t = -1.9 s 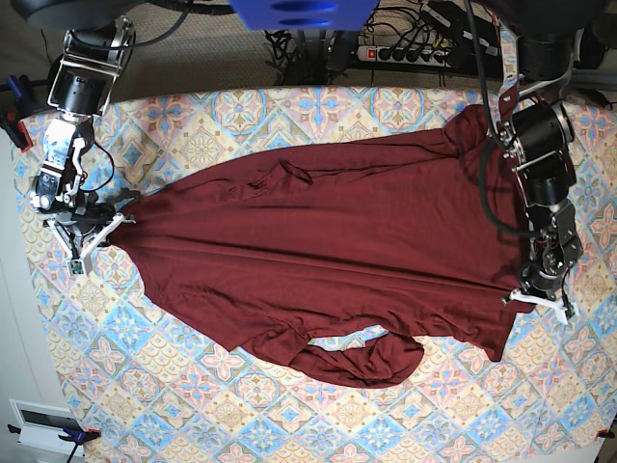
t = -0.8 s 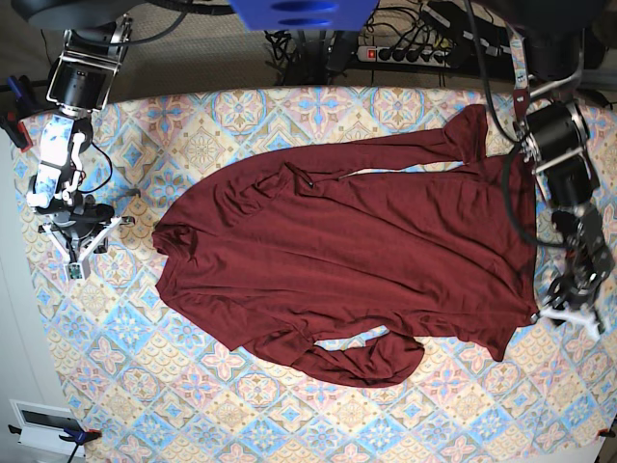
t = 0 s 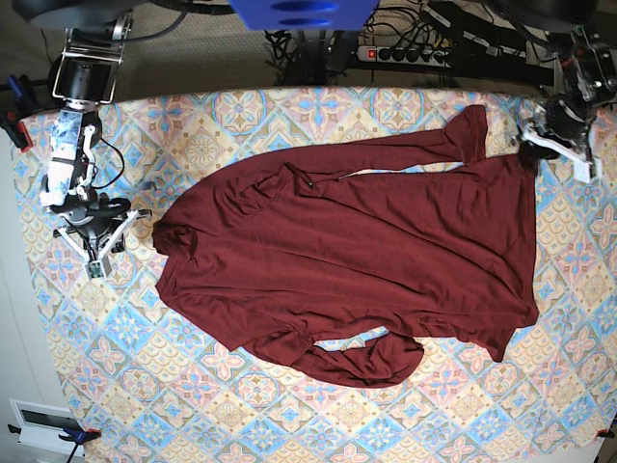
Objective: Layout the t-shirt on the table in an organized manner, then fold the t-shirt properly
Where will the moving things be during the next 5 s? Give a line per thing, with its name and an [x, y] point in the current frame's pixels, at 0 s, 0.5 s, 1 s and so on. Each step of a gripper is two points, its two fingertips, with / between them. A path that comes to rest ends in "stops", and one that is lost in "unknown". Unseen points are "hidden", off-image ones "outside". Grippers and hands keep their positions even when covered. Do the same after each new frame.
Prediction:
robot's left gripper: [542, 162]/[523, 168] [510, 139]/[492, 146] [484, 143]/[483, 143] [519, 173]/[517, 172] [529, 214]/[527, 213] [590, 289]/[588, 288] [564, 230]/[562, 229] [560, 223]/[558, 223] stops
robot's right gripper: [120, 240]/[120, 240] [134, 231]/[128, 232] [133, 226]/[128, 227] [134, 226]/[128, 227] [134, 228]/[128, 228] [134, 227]/[129, 228] [148, 220]/[134, 222] [168, 202]/[155, 205] [170, 191]/[152, 192] [184, 180]/[162, 179] [168, 176]/[166, 176]

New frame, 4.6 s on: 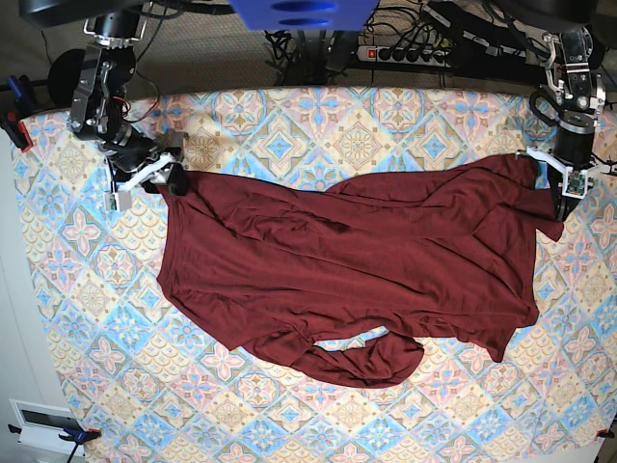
robot's left gripper: [561, 220]/[559, 220] [560, 220]/[559, 220] [566, 212]/[564, 212] [583, 206]/[582, 206] [541, 177]/[540, 177] [530, 189]/[528, 189] [522, 199]/[520, 199] [510, 168]/[500, 167] [508, 162]/[486, 163] [482, 155]/[462, 153] [486, 162]/[467, 163]
robot's right gripper: [188, 182]/[166, 179] [160, 176]/[158, 176] [154, 213]/[152, 213] [141, 239]/[140, 239] stops

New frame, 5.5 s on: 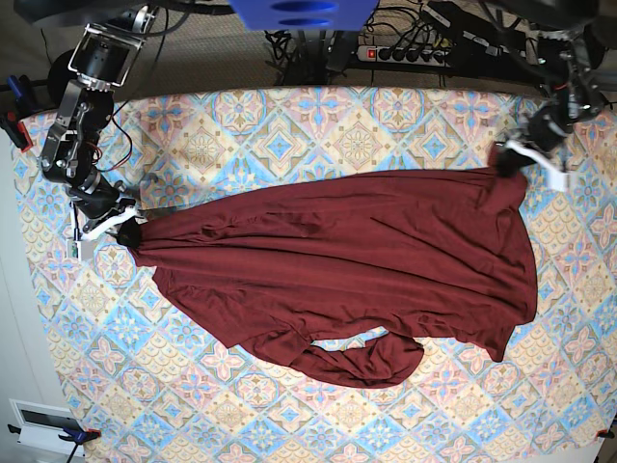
maroon long-sleeve t-shirt: [365, 264] [364, 249] [357, 238] [358, 247] [358, 240] [361, 231] [363, 226] [359, 224] stops
robot's left gripper: [503, 176]/[501, 176] [575, 181]/[573, 182] [584, 189]/[582, 189] [575, 226]/[573, 227] [576, 177]/[574, 177] [548, 170]/[546, 170] [590, 174]/[588, 174] [597, 146]/[577, 147] [588, 147]/[570, 145] [566, 148]/[565, 148] [597, 169]/[597, 169]
robot's right gripper: [139, 237]/[137, 237] [145, 203]/[144, 203] [152, 151]/[151, 151] [147, 184]/[145, 184] [154, 138]/[153, 138] [164, 135]/[162, 135] [156, 137]/[154, 138] [161, 134]/[160, 134] stops

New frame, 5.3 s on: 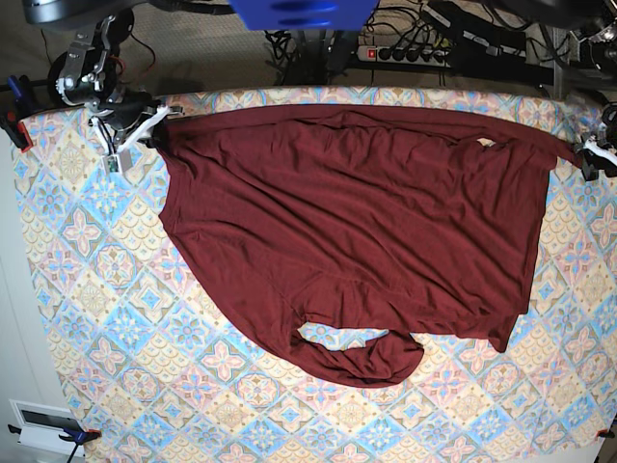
robot's left gripper: [606, 174]/[586, 176] [581, 154]/[560, 156] [572, 197]/[571, 197] [605, 188]/[596, 190] [579, 178]/[560, 185] [568, 176]/[550, 181] [570, 183]/[570, 183] [573, 170]/[565, 178] [569, 167]/[554, 184] [575, 158]/[562, 177] [570, 153]/[563, 162]
robot's right gripper: [164, 137]/[163, 138] [165, 138]/[163, 138] [164, 142]/[163, 142] [163, 150]/[162, 150] stops

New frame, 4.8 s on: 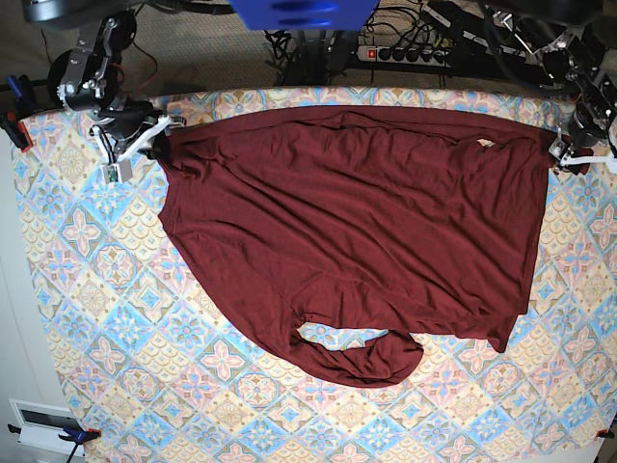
maroon long-sleeve t-shirt: [359, 224] [359, 224] [360, 226] [362, 236] [359, 234] [359, 232] [359, 233] [359, 233] [359, 233] [361, 231] [362, 223]
robot's left gripper: [576, 150]/[562, 169] [568, 165]/[567, 166] [557, 213]/[556, 213] [611, 256]/[610, 257] [559, 214]/[559, 215] [549, 177]/[548, 178] [557, 166]/[539, 178] [561, 145]/[544, 159] [544, 152]/[529, 166] [550, 155]/[549, 156] [586, 152]/[585, 152]
robot's right gripper: [166, 149]/[164, 149] [166, 149]/[164, 149] [164, 162]/[162, 162] [163, 164]/[161, 164] [152, 165]/[151, 165] [146, 165]/[144, 165] [148, 165]/[146, 165] [148, 166]/[146, 165] [147, 175]/[146, 175] [148, 172]/[146, 172] [156, 109]/[154, 109]

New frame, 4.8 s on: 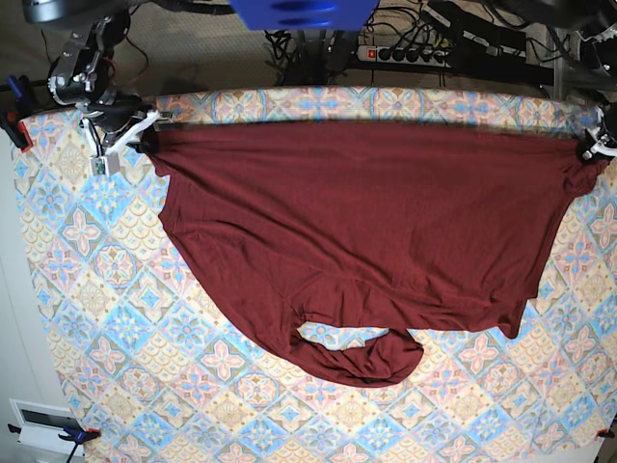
maroon long-sleeve t-shirt: [364, 227] [360, 218] [358, 233] [355, 237] stops
robot's left gripper: [585, 160]/[584, 161] [580, 178]/[579, 178] [544, 221]/[544, 222] [540, 212]/[539, 213] [545, 208]/[545, 209] [541, 212]/[540, 214] stops
robot's right gripper: [153, 141]/[151, 141] [155, 113]/[153, 113] [147, 174]/[145, 174] [134, 149]/[133, 149] [136, 128]/[135, 128] [140, 150]/[131, 149] [171, 143]/[153, 145] [165, 133]/[146, 139] [175, 118]/[157, 128] [195, 118]/[179, 132] [201, 135]/[186, 151]

